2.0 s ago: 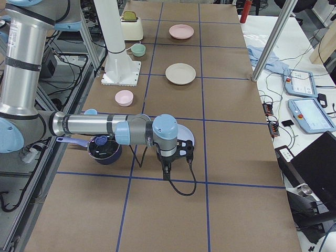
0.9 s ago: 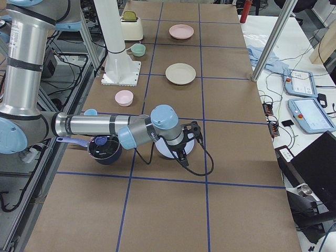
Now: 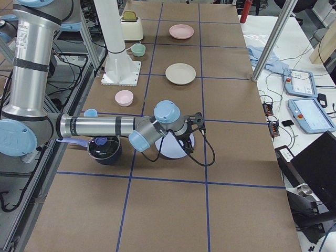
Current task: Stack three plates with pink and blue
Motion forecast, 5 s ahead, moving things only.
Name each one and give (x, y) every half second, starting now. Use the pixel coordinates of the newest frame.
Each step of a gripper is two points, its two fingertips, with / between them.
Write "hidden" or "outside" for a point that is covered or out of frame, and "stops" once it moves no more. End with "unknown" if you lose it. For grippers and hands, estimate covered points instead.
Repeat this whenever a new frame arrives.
pink plate: (181, 31) (181, 31) (181, 31) (181, 32) (182, 34) (184, 39) (186, 45) (186, 54) (184, 66) (183, 68) (181, 71)
robot's left gripper: (192, 3)/(188, 6) (187, 16)/(186, 20) (184, 25)/(183, 27) (183, 28)/(183, 28) (183, 29)/(183, 29) (184, 28)/(184, 29) (189, 31)/(189, 31) (186, 52)/(186, 52) (182, 60)/(183, 60) (182, 60)/(182, 61) (182, 48)/(181, 52)

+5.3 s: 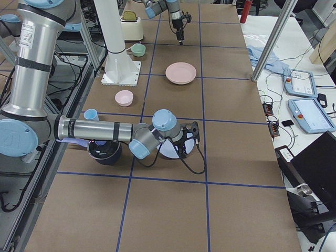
light blue plate: (175, 141) (175, 141) (175, 141) (175, 138) (176, 132) (186, 112) (200, 88) (191, 81) (183, 73) (180, 71) (181, 71)
robot's left gripper: (184, 39)/(182, 43) (187, 33)/(184, 38) (187, 33)/(184, 38) (187, 33)/(184, 38) (187, 33)/(184, 38) (187, 33)/(184, 38) (194, 23)/(190, 28) (202, 2)/(197, 8) outside/(198, 3) outside/(195, 4) outside/(195, 1)
robot's right gripper: (182, 139)/(183, 155) (174, 146)/(174, 160) (171, 153)/(171, 162) (171, 159)/(171, 160) (175, 149)/(175, 150) (188, 125)/(188, 126) (198, 97)/(198, 97) (189, 77)/(188, 78) (177, 78)/(177, 79) (183, 75)/(181, 81) (199, 77)/(199, 88)

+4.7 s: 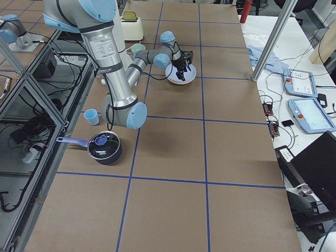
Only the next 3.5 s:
robot's left gripper: outside/(194, 5) outside outside outside outside stops
robot's right gripper: (189, 73)/(188, 82) (204, 87)/(206, 98) (195, 130)/(201, 145) (171, 163)/(173, 181) (170, 170)/(172, 188) stops

